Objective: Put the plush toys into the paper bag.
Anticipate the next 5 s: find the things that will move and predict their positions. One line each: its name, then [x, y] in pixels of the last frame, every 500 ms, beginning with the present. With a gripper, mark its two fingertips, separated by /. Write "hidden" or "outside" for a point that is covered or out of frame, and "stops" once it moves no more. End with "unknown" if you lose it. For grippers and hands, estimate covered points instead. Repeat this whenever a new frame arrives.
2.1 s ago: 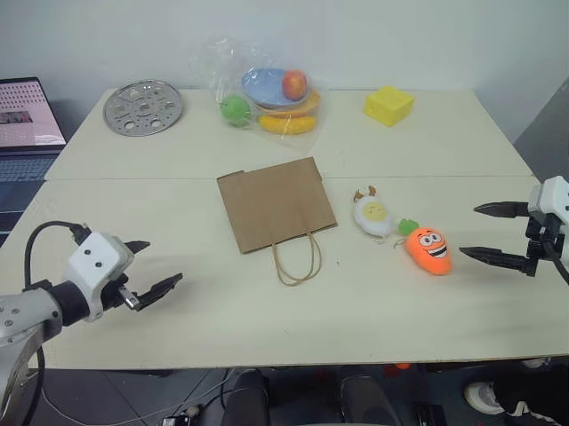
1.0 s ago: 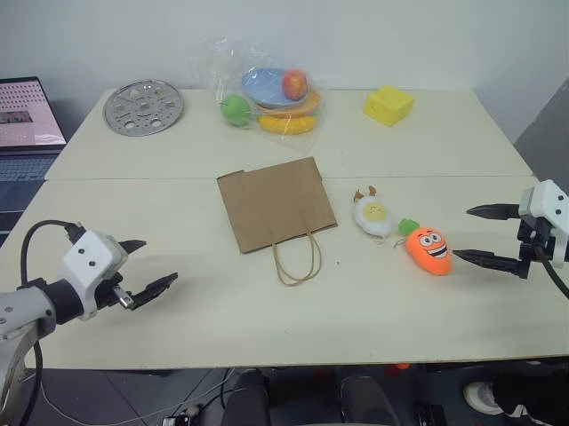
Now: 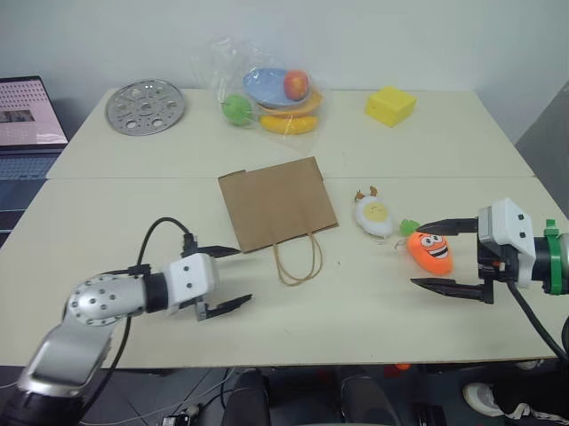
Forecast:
brown paper bag: [279, 207] [279, 207] [280, 207] [282, 205] [284, 200] [283, 195] [281, 190] stops
left gripper: [241, 251]/[252, 296] [281, 251]/[286, 289] [297, 256]/[298, 273] [295, 241]/[295, 244] [292, 200]/[292, 203] [287, 159]/[287, 162] [286, 150]/[286, 154] [285, 142]/[285, 145] [286, 137]/[286, 141] [283, 145]/[283, 148] [281, 152]/[281, 156]
right gripper: [415, 229]/[410, 280] [388, 247]/[384, 299] [386, 251]/[380, 301] [372, 239]/[361, 282] [327, 220]/[313, 247] [296, 206]/[280, 223] [293, 199]/[277, 216] [289, 191]/[274, 209] [302, 185]/[288, 210] [331, 197]/[322, 214] [360, 208]/[357, 218]

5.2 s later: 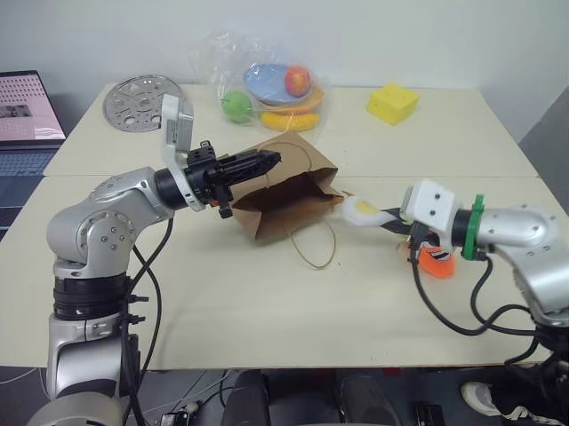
fried egg plush toy: [364, 211] [312, 209] [275, 206] [277, 206] [277, 206] [277, 206] [277, 206] [277, 206] [279, 209] [279, 209] [276, 200]
orange carrot plush toy: [431, 251] [431, 251] [431, 251] hidden [432, 251] [417, 244] [354, 211] [304, 186] [308, 195] [305, 195] [301, 185]
left gripper: [280, 155]/[280, 159] [289, 157]/[289, 161] [294, 157]/[294, 161] [292, 149]/[292, 152] [291, 144]/[291, 148] [291, 145]/[291, 149] [293, 143]/[293, 146] [296, 141]/[296, 144] [298, 134]/[298, 138] [297, 135]/[297, 139] [291, 125]/[291, 128]
right gripper: [372, 213]/[371, 219] [317, 205]/[309, 216] [279, 196]/[265, 212] [360, 213]/[346, 241] [426, 238]/[416, 261] [414, 242]/[410, 249] [349, 209]/[344, 218] [301, 181]/[288, 197] [342, 197]/[327, 241] [349, 225]/[333, 246] [343, 205]/[336, 213]

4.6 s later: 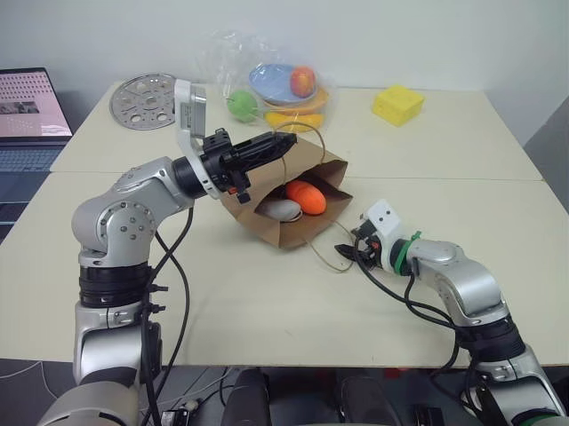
brown paper bag: [285, 190] [286, 183] [301, 192] [304, 195] [304, 195] [304, 195] [304, 195] [304, 195] [305, 195] [307, 196] [311, 197]
fried egg plush toy: [279, 209] [275, 197] hidden hidden hidden hidden hidden hidden hidden hidden hidden
orange carrot plush toy: [305, 195] [301, 182] [309, 188] [311, 190] [311, 190] [318, 191] [318, 191] [316, 191] [317, 191] [321, 192] [324, 192]
left gripper: [297, 136]/[297, 139] [290, 122]/[290, 125] [299, 122]/[299, 125] [265, 118]/[278, 141] [245, 153]/[259, 177] [240, 172]/[254, 200] [234, 171]/[246, 197] [229, 178]/[239, 202] [238, 178]/[250, 203] [244, 183]/[256, 209] [250, 188]/[261, 217]
right gripper: [350, 231]/[334, 247] [341, 199]/[337, 205] [337, 173]/[335, 177] [368, 156]/[347, 168] [381, 178]/[365, 212] [381, 187]/[370, 231] [380, 193]/[370, 237] [380, 198]/[372, 241] [375, 205]/[369, 252] [373, 210]/[368, 258] [373, 210]/[368, 258]

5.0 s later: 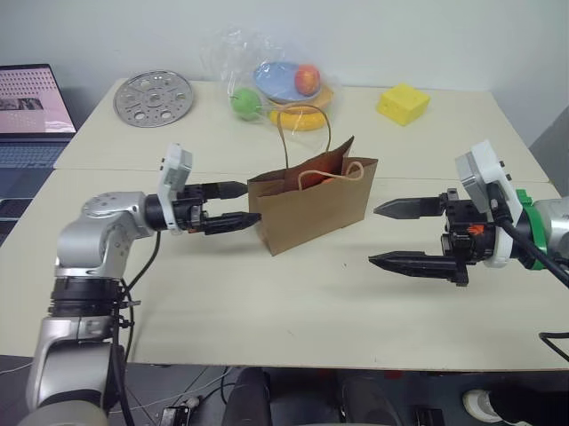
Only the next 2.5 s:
brown paper bag: [311, 197] [310, 198] [312, 194] [333, 223] stops
left gripper: [250, 188]/[261, 217] [262, 187]/[283, 207] [276, 187]/[283, 194] [296, 206]/[299, 209] [258, 200]/[267, 225] [205, 193]/[220, 229]
right gripper: [373, 210]/[368, 258] [370, 207]/[362, 256] [373, 200]/[360, 249] [431, 204]/[408, 251] [453, 199]/[431, 247] [472, 188]/[454, 237]

